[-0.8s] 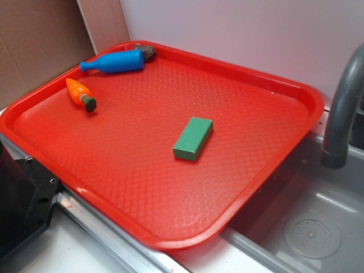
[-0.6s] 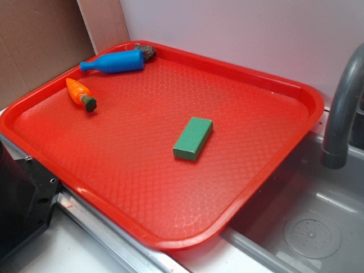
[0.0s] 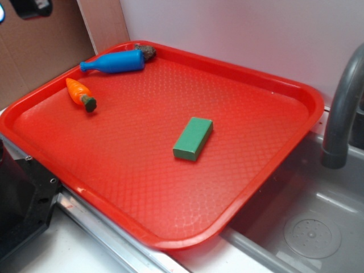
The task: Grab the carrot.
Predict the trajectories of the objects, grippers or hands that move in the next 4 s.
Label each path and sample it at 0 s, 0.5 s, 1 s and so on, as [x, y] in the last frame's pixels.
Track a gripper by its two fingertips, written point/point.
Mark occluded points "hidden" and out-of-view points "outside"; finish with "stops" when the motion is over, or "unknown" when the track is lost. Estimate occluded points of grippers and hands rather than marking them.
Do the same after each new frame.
orange toy carrot: [81, 95] [81, 95] [81, 95] [79, 94] [79, 88] [91, 46] [89, 13] [45, 3] [4, 1]
robot's right gripper: [10, 26]/[47, 21] [38, 45]/[77, 31] [62, 77]/[100, 69] [62, 101]/[99, 96] [63, 104]/[90, 101] [91, 49]/[117, 50] [100, 16]/[124, 19] outside/[105, 7] outside

